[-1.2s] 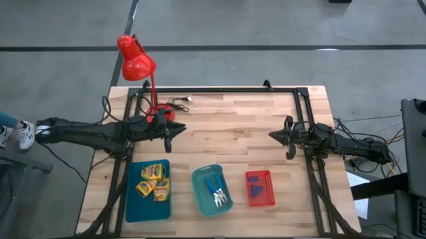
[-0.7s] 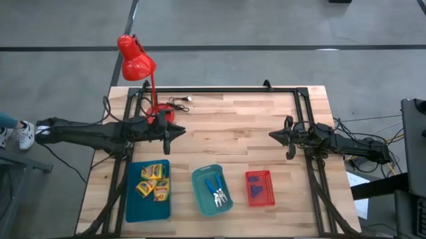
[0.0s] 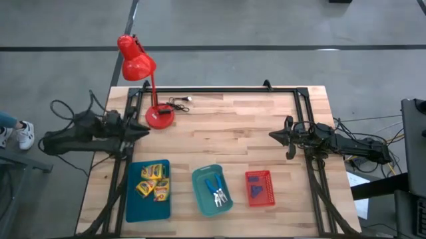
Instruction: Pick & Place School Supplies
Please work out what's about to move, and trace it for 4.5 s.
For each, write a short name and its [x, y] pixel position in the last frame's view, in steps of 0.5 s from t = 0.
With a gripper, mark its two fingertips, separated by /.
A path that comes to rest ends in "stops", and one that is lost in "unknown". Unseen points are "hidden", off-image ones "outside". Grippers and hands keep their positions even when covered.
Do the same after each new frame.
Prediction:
robot's left gripper: [160, 133]/[160, 136] [157, 134]/[157, 137] [168, 138]/[167, 141] [169, 135]/[170, 137] stops

